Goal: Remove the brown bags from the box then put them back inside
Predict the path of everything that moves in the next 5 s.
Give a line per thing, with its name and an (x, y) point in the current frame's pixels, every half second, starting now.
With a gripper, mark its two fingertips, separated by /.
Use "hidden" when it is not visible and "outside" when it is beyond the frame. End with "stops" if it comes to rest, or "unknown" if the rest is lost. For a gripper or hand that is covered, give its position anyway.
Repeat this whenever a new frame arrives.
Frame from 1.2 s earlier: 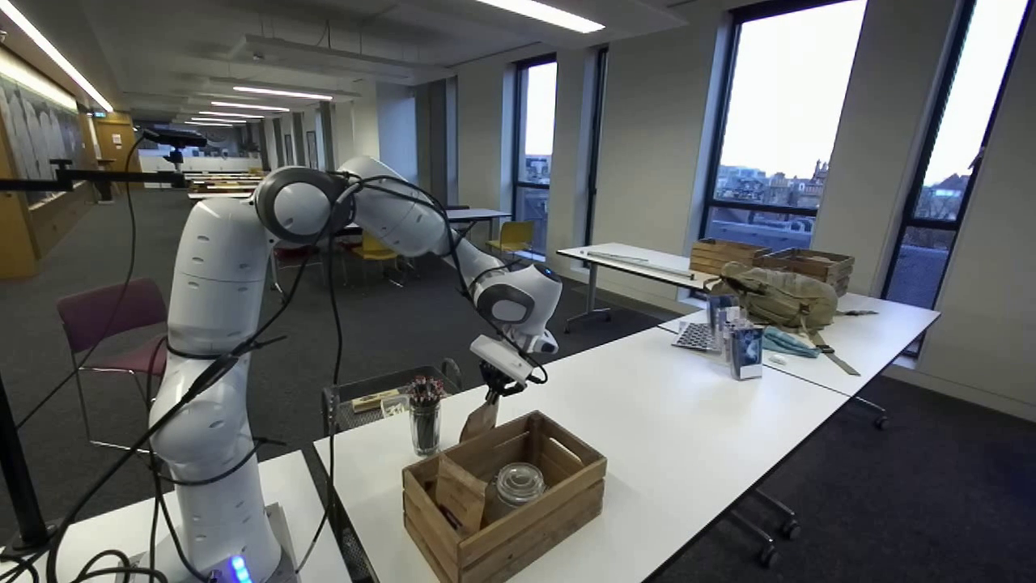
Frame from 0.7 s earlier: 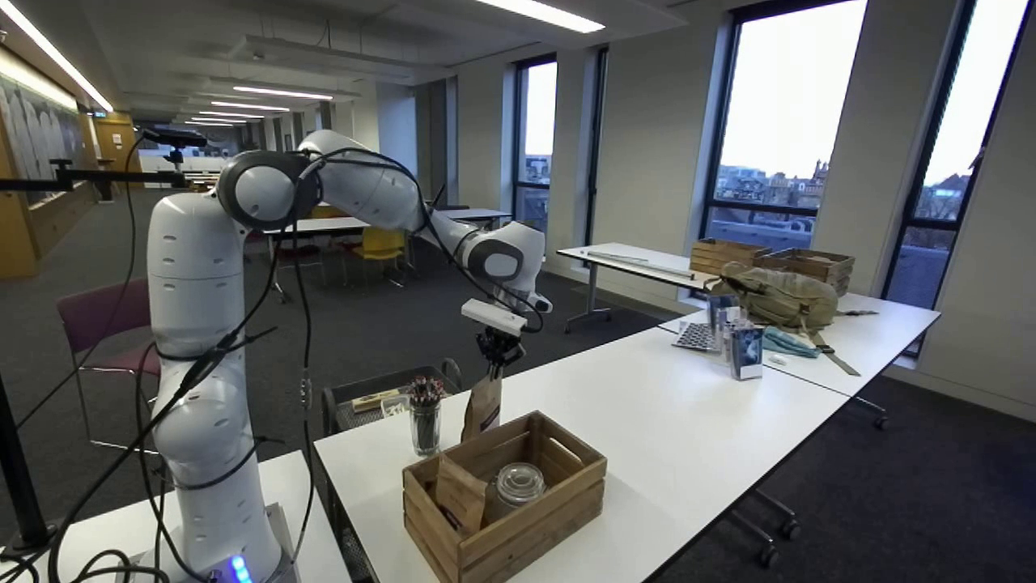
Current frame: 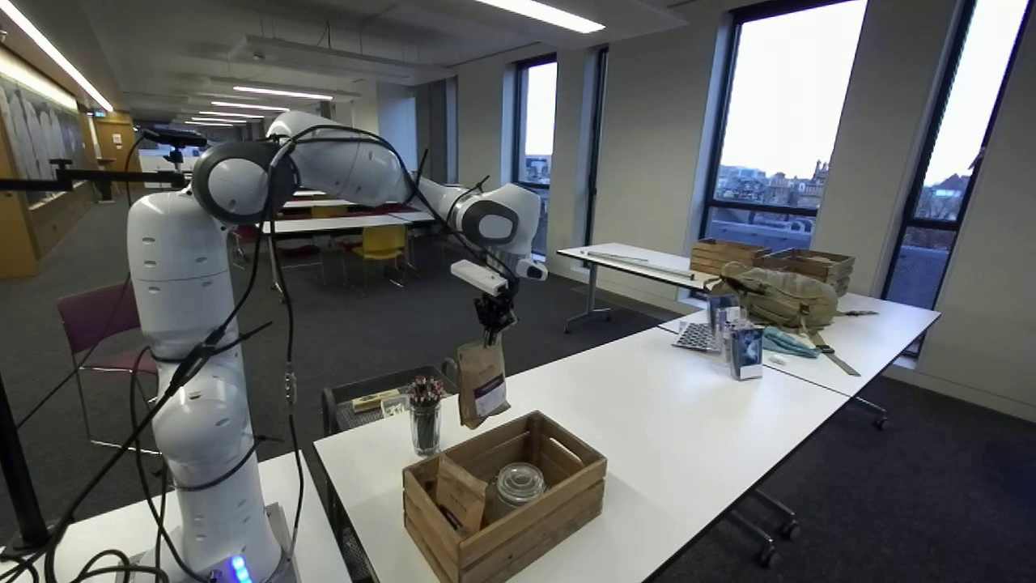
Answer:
brown paper bag with label: (482, 382) (488, 365) (513, 373) (538, 384) (547, 392) (556, 400) (557, 402) (551, 401) (546, 401) (538, 414) (531, 435)
gripper: (489, 347)/(488, 347) (497, 331)/(497, 331) (517, 333)/(517, 333) (548, 352)/(548, 352) (566, 376)/(566, 375) (570, 377)/(570, 377) (565, 371)/(565, 371) (556, 368)/(557, 368) (551, 369)/(551, 369) (543, 379)/(543, 379) (535, 404)/(535, 404)

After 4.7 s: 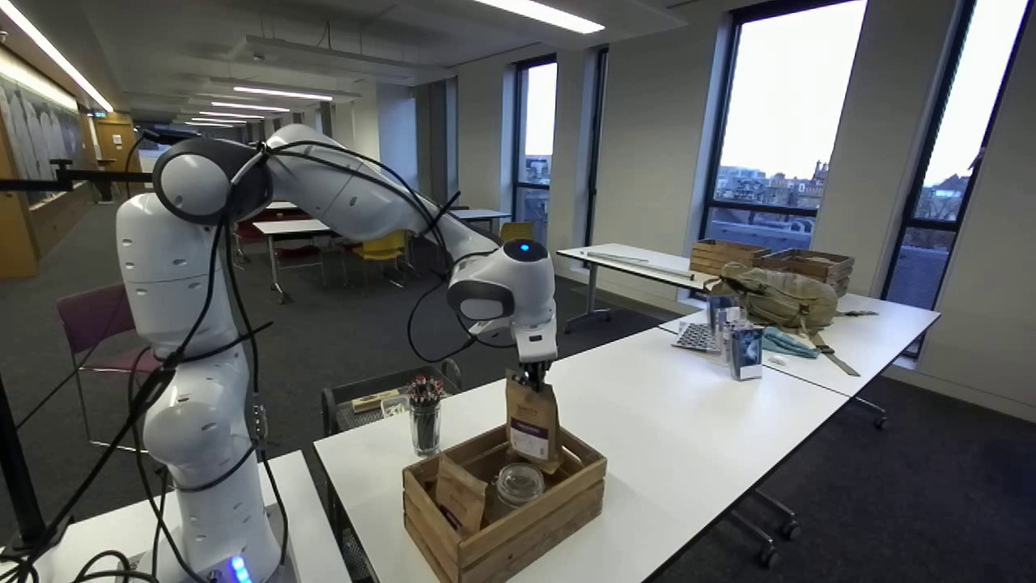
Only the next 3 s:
brown paper bag with label: (533, 424) (529, 445) (526, 455) stops
gripper: (539, 390)/(539, 390) (531, 414)/(531, 414) (503, 421)/(510, 406) (470, 384)/(471, 368) (449, 358)/(437, 350) stops

